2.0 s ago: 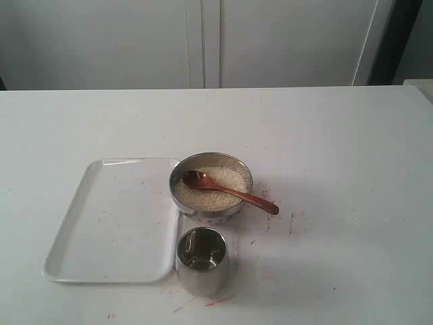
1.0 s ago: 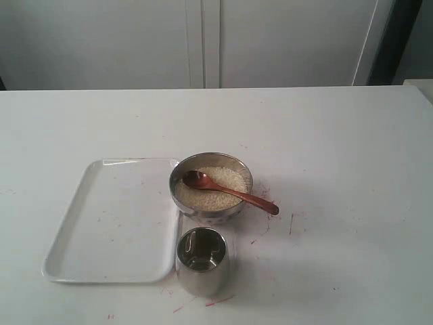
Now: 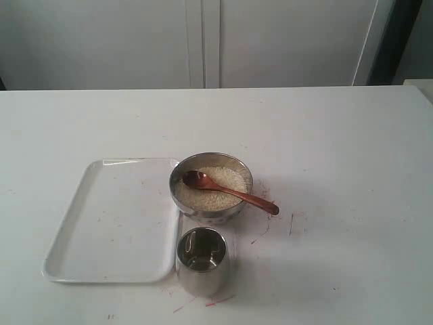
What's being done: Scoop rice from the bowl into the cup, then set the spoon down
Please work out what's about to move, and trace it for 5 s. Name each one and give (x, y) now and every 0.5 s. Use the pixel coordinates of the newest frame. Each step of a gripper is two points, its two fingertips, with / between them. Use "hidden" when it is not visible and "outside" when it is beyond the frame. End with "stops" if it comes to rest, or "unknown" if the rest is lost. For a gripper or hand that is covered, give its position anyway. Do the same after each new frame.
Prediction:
robot's right gripper: outside (414, 114)/(414, 114) (314, 153)/(314, 153) (268, 172)/(269, 172) (250, 186)/(267, 172) (250, 199)/(271, 170) (249, 221)/(269, 192) (251, 216)/(271, 188) (251, 225)/(272, 198) (253, 228)/(272, 202) (268, 213)/(277, 201)

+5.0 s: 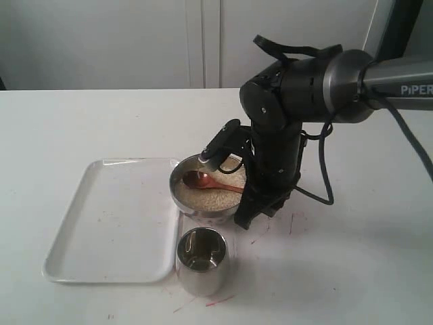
brown wooden spoon: (231, 188) (237, 183) (236, 112) (246, 145) (257, 167) (254, 165) (253, 163) (248, 165) (248, 170) (246, 176) (242, 182)
robot's right gripper: (268, 213)/(277, 201) (273, 210)/(279, 201) (285, 138)/(291, 124) (311, 167)/(314, 152) (306, 176)/(307, 162) (306, 169)/(306, 157) (300, 178)/(300, 166) (291, 169)/(292, 158) (294, 178)/(294, 166) (295, 186)/(295, 174) (285, 195)/(287, 183)

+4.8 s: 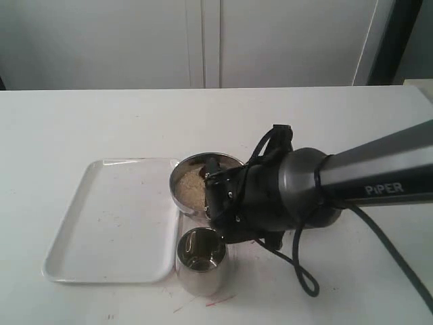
brown wooden spoon: (242, 182) hidden hidden (235, 179) (252, 203) (260, 248) (257, 264) (255, 259) (253, 248) (252, 241) (250, 235)
robot's right gripper: (290, 187)/(291, 175) (280, 205)/(283, 193) (282, 214)/(289, 204) (269, 223)/(276, 213) (319, 239)/(330, 227) outside/(342, 309) (315, 321)/(325, 304) (314, 302)/(322, 286) (316, 286)/(322, 268) (314, 278)/(320, 261) (312, 269)/(318, 252)

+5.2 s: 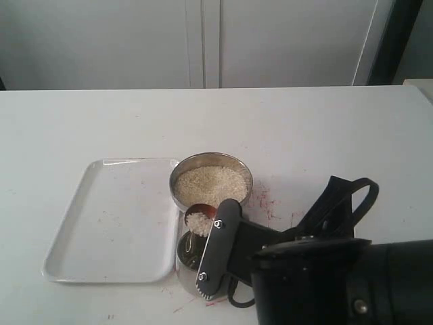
brown wooden spoon: (250, 233) (268, 240) (262, 237) (256, 230) (256, 231) (255, 230) (246, 220) (240, 213) (238, 210) (228, 200) (248, 221)
robot's right gripper: (312, 266)/(317, 249) (334, 263)/(337, 246) (325, 256)/(327, 240) (320, 246)/(322, 230) (319, 243)/(321, 227) (321, 241)/(322, 224) (314, 228)/(314, 212) (307, 214)/(306, 199) (305, 208)/(304, 193) (294, 192)/(292, 177) (315, 227)/(315, 211)

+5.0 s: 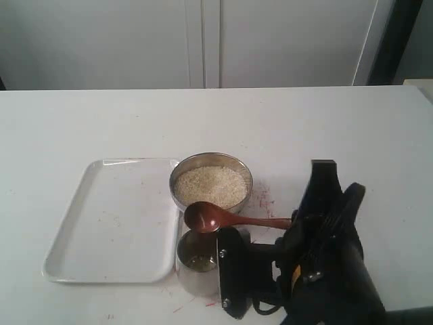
brown wooden spoon: (248, 221) (264, 179) hidden hidden hidden hidden hidden hidden hidden (122, 223) (122, 223)
robot's right gripper: (315, 227)/(315, 211) (314, 250)/(327, 236) (273, 311)/(293, 306) (181, 220)/(201, 218) (96, 221)/(111, 219) (115, 241)/(128, 239) (120, 240)/(133, 239) (120, 250)/(132, 249) (118, 253)/(131, 252) (116, 254)/(130, 253) (111, 254)/(134, 251)

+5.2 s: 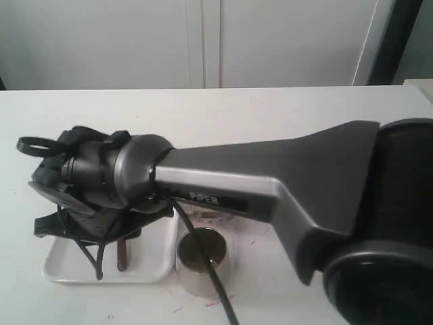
robot's right gripper: (105, 234)/(129, 230) (150, 185)/(175, 170) (300, 192)/(330, 177) (415, 226)/outside outside outside outside outside outside outside outside

